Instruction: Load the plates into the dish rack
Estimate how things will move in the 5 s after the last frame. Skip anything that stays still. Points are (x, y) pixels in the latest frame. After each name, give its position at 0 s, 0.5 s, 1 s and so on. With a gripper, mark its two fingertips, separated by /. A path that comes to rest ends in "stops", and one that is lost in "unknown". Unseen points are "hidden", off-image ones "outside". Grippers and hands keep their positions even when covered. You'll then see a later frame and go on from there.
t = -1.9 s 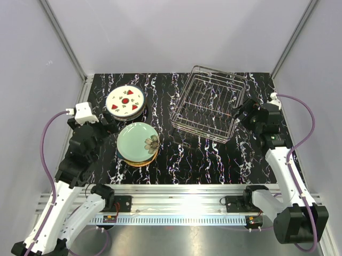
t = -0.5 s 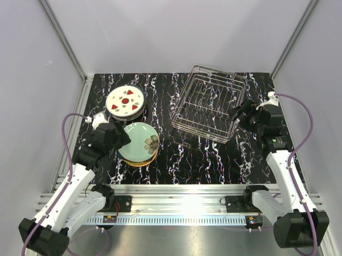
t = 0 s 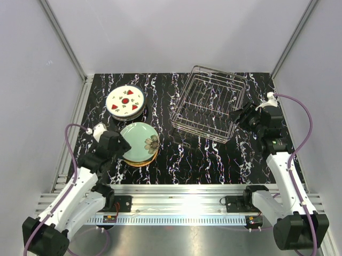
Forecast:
pale green flower plate: (138, 142) (138, 142) (138, 142) (138, 141) (137, 142) (134, 143) (131, 143) (129, 143) (127, 141) (127, 131) (136, 112)
robot's left gripper: (116, 152)/(127, 144) (119, 152)/(129, 145) (121, 153)/(126, 149) (122, 154)/(125, 151) (122, 152)/(124, 151) (117, 152)/(117, 151) (115, 147)/(115, 147) (113, 143)/(113, 143) (110, 140)/(110, 140) (109, 127)/(109, 127) (119, 104)/(119, 104)

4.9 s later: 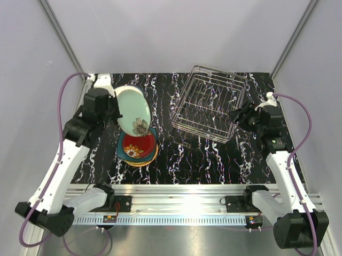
pale green flower plate: (133, 113) (155, 101) (175, 91) (179, 90) (181, 91) (183, 92) (185, 94) (186, 94) (186, 98) (184, 99) (182, 99)
robot's left gripper: (117, 106)/(117, 106) (145, 84)/(145, 84) (167, 78)/(167, 78) (173, 76)/(173, 76) (176, 78)/(176, 78) (176, 78)/(176, 78) (179, 80)/(179, 80) (179, 81)/(179, 81) (179, 90)/(179, 90) (175, 89)/(176, 90) (170, 86)/(177, 90)

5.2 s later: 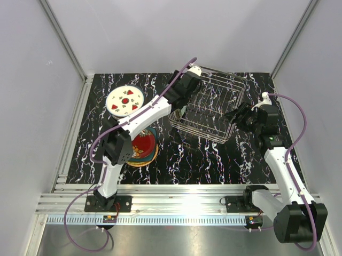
red floral plate: (138, 143) (138, 143) (138, 143) (138, 143) (139, 143) (140, 142) (141, 142) (142, 140) (137, 141) (134, 140) (132, 127)
robot's left gripper: (168, 85)/(178, 90) (166, 81)/(182, 87) (135, 99)/(152, 99) (124, 136)/(138, 130) (123, 148)/(135, 140) (124, 152)/(135, 144) (128, 151)/(132, 148) (129, 146)/(129, 146) (123, 145)/(124, 145) (120, 142)/(120, 142) (116, 124)/(116, 124)

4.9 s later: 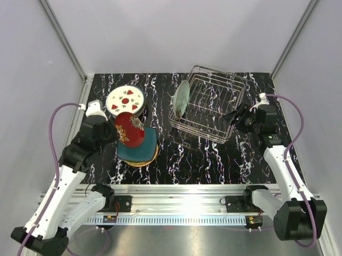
red floral plate: (129, 130) (155, 107) (186, 98) (191, 98) (191, 98) (191, 98) (189, 99) (188, 100) (186, 102) (185, 104) hidden
robot's left gripper: (115, 129)/(115, 129) (138, 102)/(138, 102) (176, 89)/(176, 89) (188, 86)/(188, 86) (190, 87)/(190, 87) (191, 88)/(191, 88) (190, 87)/(190, 87) (188, 90)/(188, 90) (185, 95)/(185, 95) (182, 93)/(184, 95) (179, 87)/(188, 92)
robot's right gripper: (223, 117)/(232, 122) (223, 116)/(231, 120) (221, 115)/(223, 116) (221, 114)/(225, 116) (222, 115)/(226, 116) (222, 116)/(226, 118) stops

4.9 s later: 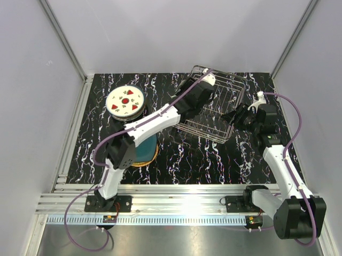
teal square plate: (137, 144) (137, 144) (137, 144) (137, 144) (137, 144) (140, 141) (143, 138) (141, 138) (139, 138) stops
yellow woven plate: (139, 149) (139, 149) (139, 149) (139, 149) (139, 149) (141, 146) (144, 143) (143, 142) (141, 143) stops
robot's left gripper: (179, 88)/(188, 93) (149, 92)/(166, 95) (119, 139)/(133, 133) (114, 155)/(125, 143) (118, 155)/(128, 145) (124, 151)/(131, 144) (127, 149)/(132, 144) (127, 144)/(128, 143) (120, 149)/(124, 145) (123, 145)/(123, 145) (120, 150)/(122, 149)

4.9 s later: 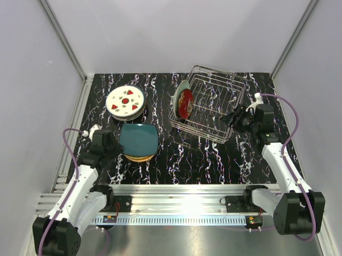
teal square plate: (138, 140) (140, 138) (136, 138) (131, 138) (129, 139) (131, 137) (133, 136) (135, 135) (136, 136) (125, 154) (115, 165)
robot's left gripper: (120, 149)/(123, 147) (122, 147)/(122, 147) (117, 143)/(117, 143) (113, 140)/(113, 140) (112, 136)/(112, 136) (117, 131)/(117, 131) (123, 129)/(123, 129) (124, 130)/(125, 130) (125, 130)/(127, 130) (127, 131)/(130, 131) (123, 141)/(129, 139)
robot's right gripper: (221, 119)/(226, 122) (221, 119)/(226, 122) (221, 119)/(226, 122) (220, 119)/(226, 122) (214, 120)/(219, 122) (181, 139)/(186, 137) (156, 146)/(161, 143) (152, 144)/(157, 142) (145, 143)/(150, 141) (141, 146)/(145, 143) (141, 149)/(147, 146)

